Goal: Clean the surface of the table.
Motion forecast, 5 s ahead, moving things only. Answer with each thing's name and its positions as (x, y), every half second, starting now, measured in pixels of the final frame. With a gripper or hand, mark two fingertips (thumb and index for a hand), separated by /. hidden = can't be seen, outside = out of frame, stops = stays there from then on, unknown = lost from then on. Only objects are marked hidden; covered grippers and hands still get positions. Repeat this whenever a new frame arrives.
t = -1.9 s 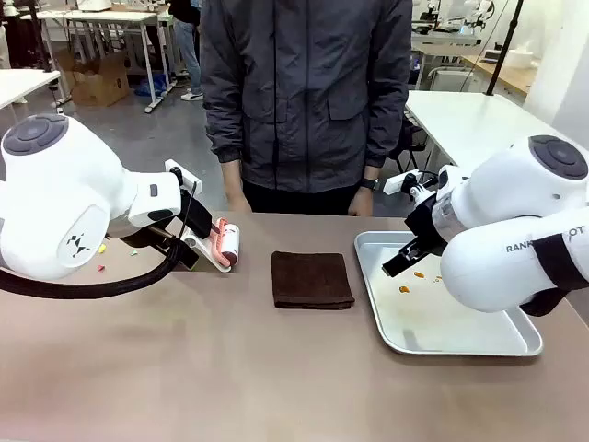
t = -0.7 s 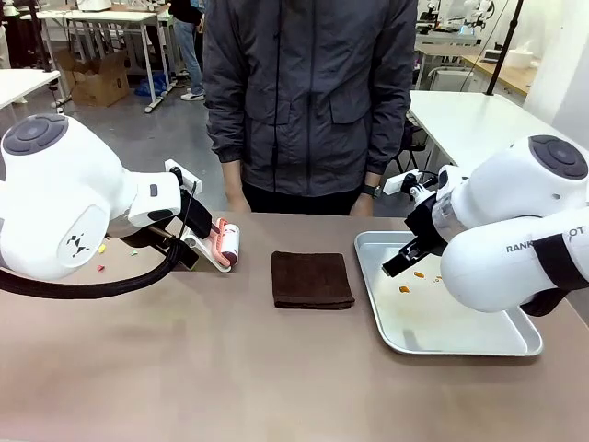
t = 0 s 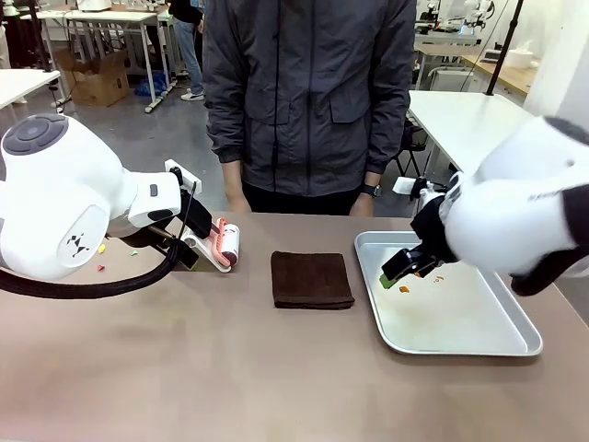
robot's left gripper: (192, 266)/(160, 245) (191, 269)/(159, 248) (192, 268)/(159, 246) (195, 270)/(163, 249) (178, 252)/(146, 257) (41, 177)/(21, 218) (14, 207)/(14, 254) (7, 161)/(13, 213) (8, 170)/(13, 221) (49, 154)/(43, 201) (143, 159)/(124, 197)
robot's right gripper: (418, 273)/(384, 282) (437, 263)/(400, 254) (430, 271)/(392, 266) (431, 273)/(393, 268) (435, 282)/(401, 252) (491, 219)/(481, 160) outside outside outside (554, 248)/(540, 211) (416, 243)/(385, 225)

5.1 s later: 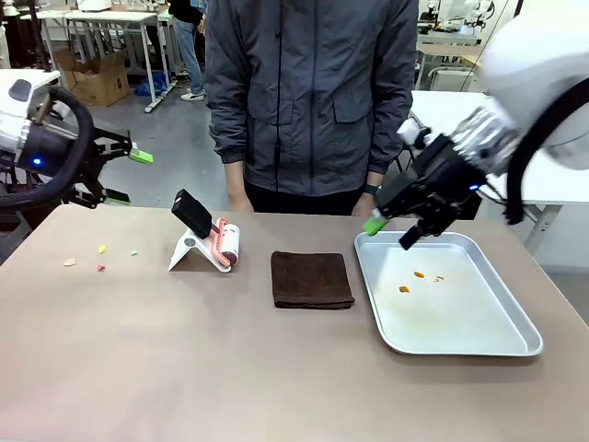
robot's left gripper: (152, 163)/(131, 199) (175, 176)/(149, 208) (190, 200)/(161, 226) (195, 199)/(165, 225) (196, 199)/(166, 224) (202, 202)/(172, 224) (205, 201)/(175, 222) (206, 202)/(177, 223) (197, 212)/(192, 216) stops
robot's right gripper: (401, 247)/(368, 232) (361, 275)/(322, 269) (349, 279)/(312, 270) (346, 281)/(309, 272) (355, 278)/(317, 273) (355, 260)/(315, 260) (350, 271)/(311, 271) (353, 274)/(314, 273) (331, 281)/(327, 281) (326, 278)/(321, 278) (325, 278)/(321, 277)

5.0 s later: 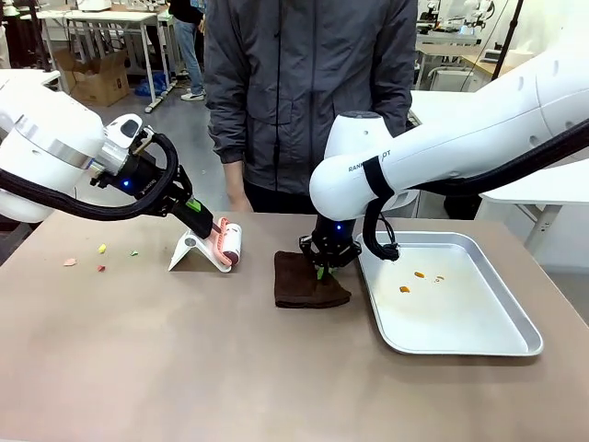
pink lint roller with black handle: (209, 228) (208, 212) (160, 211) (112, 211) (71, 212) (59, 220) (47, 228) (37, 234) stops
dark brown towel: (309, 281) (306, 275) (329, 277) (352, 279) (381, 280) (430, 276) (480, 271) (519, 268) stops
hand on the left: (252, 219)/(245, 232) (251, 217)/(244, 230) (251, 217)/(244, 230) (251, 217)/(244, 230) (251, 217)/(244, 230) (251, 218)/(243, 231) (250, 219)/(243, 232) (243, 217)/(235, 230) (213, 206)/(197, 220) (183, 195)/(160, 210) (158, 186)/(130, 203)
robot's left gripper: (200, 210)/(193, 215) (198, 193)/(192, 199) (156, 177)/(152, 185) (93, 174)/(92, 185) (33, 192)/(36, 204) outside outside stops
robot's right gripper: (325, 278)/(321, 277) (319, 264)/(315, 263) (303, 236)/(300, 233) (325, 255)/(324, 250) (384, 250)/(383, 246) (480, 237)/(479, 233) (541, 253)/(542, 248) (530, 250)/(531, 245) stops

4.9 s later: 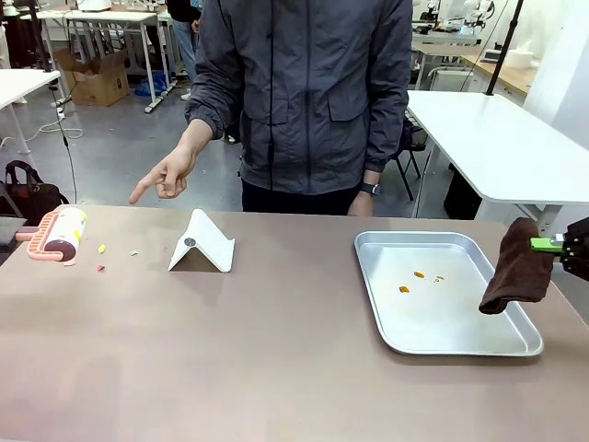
pink lint roller with black handle: (37, 234) (31, 238) (25, 243) (20, 248) (20, 252) (23, 253) (33, 251) (53, 247) (95, 243) (119, 239) (104, 219)
red paper scrap: (100, 268) (100, 268) (100, 268) (100, 268) (100, 268) (100, 268) (100, 268) hidden (139, 246) hidden hidden
hand on the left: (158, 186)/(130, 203) (158, 186)/(130, 203) (158, 186)/(130, 203) (157, 186)/(129, 204) (155, 188)/(128, 206) (154, 192)/(129, 209) (170, 201)/(151, 217) (209, 218)/(201, 231) (206, 230)/(199, 242) (206, 230)/(199, 242) (221, 224)/(214, 236)
hand on the right: (348, 221)/(354, 233) (347, 221)/(354, 233) (347, 220)/(353, 232) (345, 220)/(352, 232) (342, 220)/(348, 232) (335, 220)/(341, 232) (329, 219)/(336, 231) (329, 216)/(337, 228) (335, 223)/(342, 235) (338, 219)/(345, 231) (343, 218)/(350, 230)
robot's left gripper: outside outside outside outside outside outside (5, 233)/outside (33, 234)/(28, 241) (77, 235)/(72, 242) (107, 231)/(102, 238) (96, 230)/(91, 237)

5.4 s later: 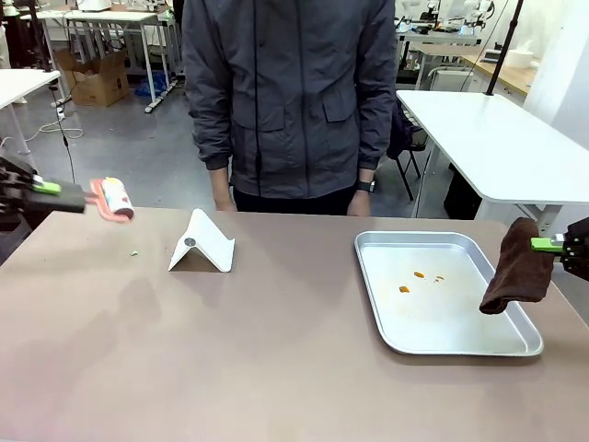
pink lint roller with black handle: (85, 199) (36, 209) (5, 221) (4, 227) (17, 231) (48, 241) (62, 247) (76, 252) (93, 250) (114, 246) (78, 242)
red paper scrap: (124, 200) (56, 206) (10, 216) (7, 223) (33, 229) (93, 243) hidden hidden hidden hidden hidden
hand on the left: (237, 218)/(229, 231) (247, 217)/(240, 229) (256, 215)/(248, 227) stops
hand on the right: (348, 218)/(354, 230) (356, 221)/(362, 233) (362, 222)/(367, 234) (362, 220)/(367, 232) (361, 219)/(367, 231) (363, 220)/(368, 232) (362, 221)/(368, 233) (362, 222)/(367, 234) (361, 222)/(366, 234) (360, 220)/(365, 232) (359, 218)/(364, 229)
robot's left gripper: (55, 190)/(53, 198) outside outside outside outside (22, 233)/(22, 241) (50, 243)/(48, 251) (60, 243)/(57, 251) (76, 241)/(73, 248) (99, 236)/(96, 244) (75, 194)/(75, 203)

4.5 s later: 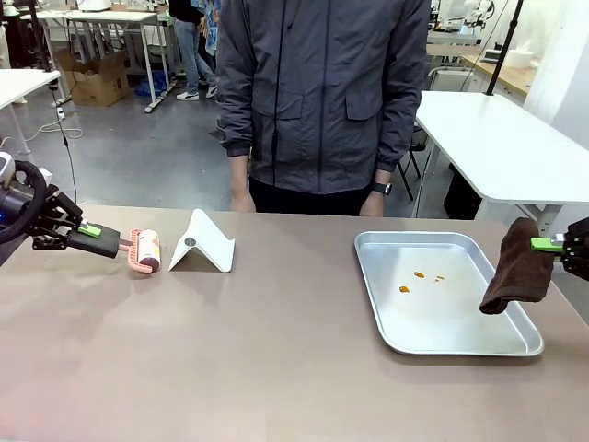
pink lint roller with black handle: (114, 246) (78, 242) (42, 239) (6, 236) stops
dark brown towel: (519, 268) (519, 268) (519, 268) (519, 268) (519, 268) (519, 268) (515, 266) (500, 265) (485, 273) (466, 277) (442, 278)
hand on the right: (360, 220)/(365, 232) (359, 218)/(364, 229) (357, 216)/(364, 225) (356, 214)/(363, 222) (357, 214)/(363, 221) (358, 214)/(363, 220) (359, 214)/(364, 221) (359, 215)/(365, 224) stops
robot's left gripper: (99, 236)/(96, 244) (75, 194)/(75, 203) outside outside stops
robot's right gripper: (531, 250)/(531, 245) (531, 250)/(531, 245) (531, 250)/(531, 245) (531, 250)/(531, 245) (531, 250)/(531, 245) (531, 250)/(531, 245) (528, 250)/(528, 245) (500, 238)/(498, 234) (487, 256)/(483, 254) (464, 264)/(461, 262) (424, 268)/(422, 266)

